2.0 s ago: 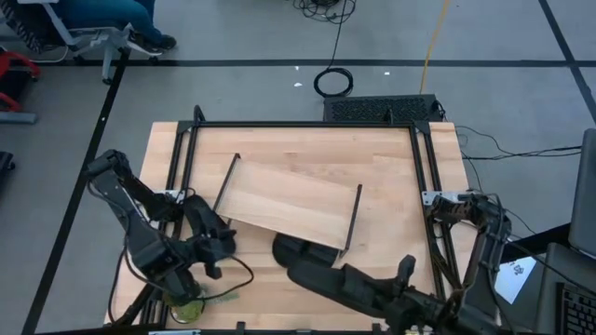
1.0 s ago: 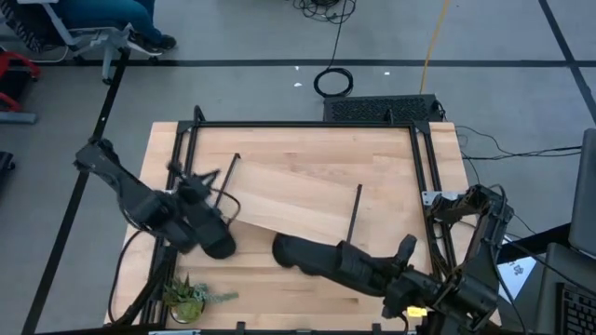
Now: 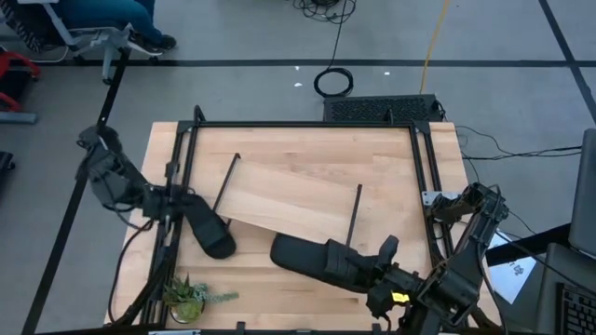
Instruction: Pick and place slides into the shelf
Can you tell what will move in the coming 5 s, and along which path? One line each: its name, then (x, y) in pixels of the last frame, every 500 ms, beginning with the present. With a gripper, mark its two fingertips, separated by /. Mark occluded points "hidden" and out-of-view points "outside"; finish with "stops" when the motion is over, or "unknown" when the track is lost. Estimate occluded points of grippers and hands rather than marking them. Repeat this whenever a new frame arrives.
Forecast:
wooden shelf with black frame: (290, 203) (290, 203) (290, 203) (291, 204) (294, 205) (301, 209) (306, 214) stops
robot's left gripper: (209, 204)/(209, 204) (210, 172)/(210, 172) (220, 178)/(220, 178) (225, 190)/(225, 190) (232, 200)/(232, 200) (240, 213)/(240, 213) (245, 224)/(245, 224) (245, 229)/(245, 229) (248, 236)/(248, 236) (238, 232)/(238, 232) (235, 212)/(235, 212)

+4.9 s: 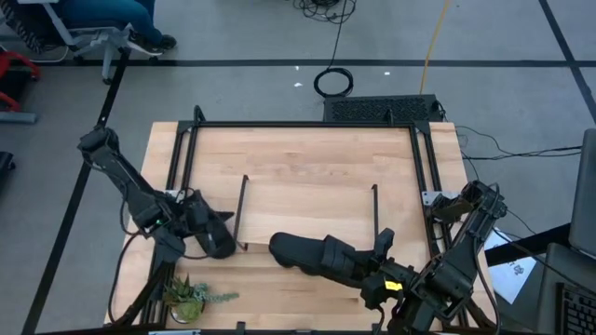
black slide sandal: (323, 258) (323, 255) (323, 224) (328, 222) (328, 228) stops
robot's left gripper: (235, 214)/(235, 214) (236, 256)/(236, 256) (236, 261)/(236, 261) stops
robot's right gripper: (344, 251)/(344, 250) (343, 247)/(343, 246) (336, 210)/(336, 210) (342, 217)/(342, 217) (344, 232)/(343, 230) (348, 250)/(344, 241) (355, 252)/(348, 237) (340, 207)/(337, 189) (342, 224)/(333, 211) (331, 236)/(322, 224) (334, 217)/(328, 204)

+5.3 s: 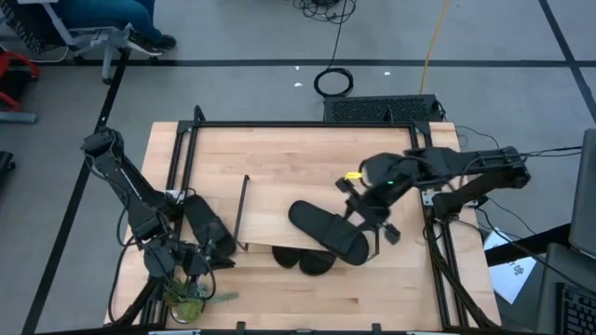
robot's left gripper: (236, 265)/(235, 267) (237, 261)/(237, 262) (250, 241)/(250, 243) (277, 220)/(276, 223) (313, 225)/(310, 242) (339, 222)/(335, 247) (337, 217)/(333, 243) (329, 220)/(330, 242) (329, 226)/(336, 242) (336, 227)/(342, 242) (336, 228)/(343, 244)
robot's right gripper: (343, 235)/(337, 228) (365, 213)/(365, 212) (368, 224)/(368, 224) (374, 235)/(374, 235) (385, 243)/(385, 243) (395, 241)/(395, 241) (405, 232)/(405, 232) (401, 225)/(401, 225) stops

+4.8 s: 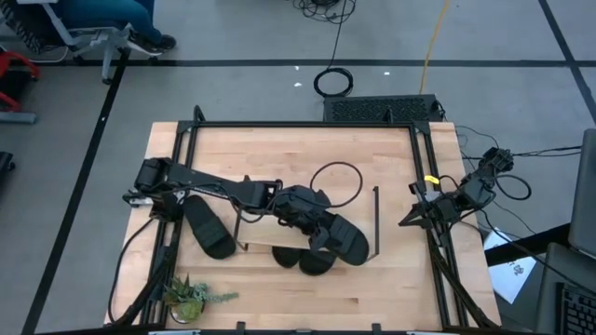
black slide sandal: (329, 232) (329, 232) (330, 233) (318, 227) stops
robot's left gripper: (336, 227)/(342, 243) (340, 229)/(345, 246) (341, 242)/(341, 243) (320, 244)/(320, 244) (311, 241)/(311, 241) (314, 239)/(314, 239) (310, 236)/(309, 236) (314, 234)/(314, 235) (322, 224)/(319, 230) (327, 213)/(318, 232) (316, 203)/(311, 221)

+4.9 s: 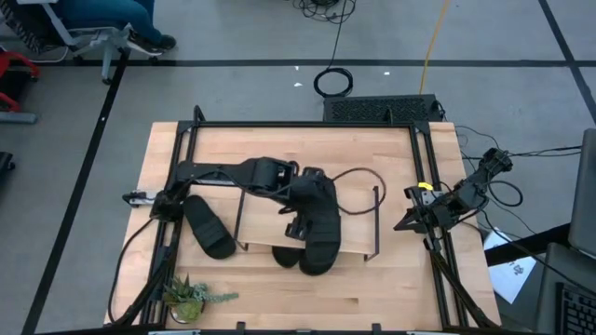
black slide sandal: (321, 225) (322, 225) (325, 225) (329, 224) (338, 224) (340, 224) (340, 224) (340, 224) (340, 223) (339, 221) (339, 218)
robot's left gripper: (323, 198)/(317, 220) (303, 216)/(303, 218) (304, 219)/(304, 219) (311, 220)/(311, 220) (322, 223)/(322, 223) (301, 214)/(301, 214) (268, 219)/(268, 219) (260, 216)/(260, 216) (255, 212)/(255, 212) stops
robot's right gripper: (396, 229)/(396, 229) (395, 230)/(395, 230) (395, 230)/(395, 230) (395, 230)/(395, 230) (395, 230)/(395, 230) (398, 231)/(398, 231) (394, 268)/(394, 268) (379, 278)/(379, 278) (367, 266)/(367, 266) (364, 257)/(364, 257) (363, 254)/(363, 254)

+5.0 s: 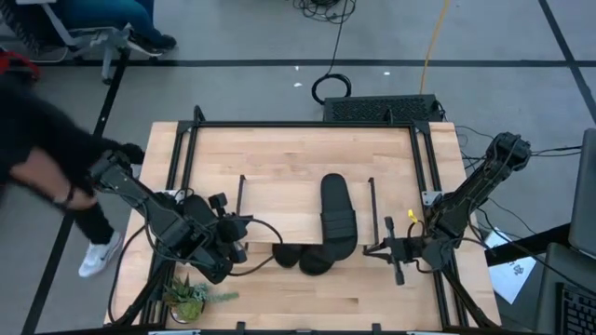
robot's left gripper: (254, 216)/(254, 216) (253, 218)/(253, 218) (274, 249)/(274, 249) (270, 200)/(270, 200) (239, 182)/(239, 182) (219, 176)/(219, 176) (200, 187)/(200, 187) (206, 200)/(206, 200) (210, 200)/(212, 203) (208, 205)/(214, 214) (206, 215)/(215, 226)
robot's right gripper: (363, 254)/(363, 254) (373, 276)/(373, 276) (379, 285)/(379, 285) (379, 250)/(379, 250) (383, 236)/(383, 236) (382, 233)/(382, 233) (381, 219)/(381, 219) (384, 216)/(384, 216) stops

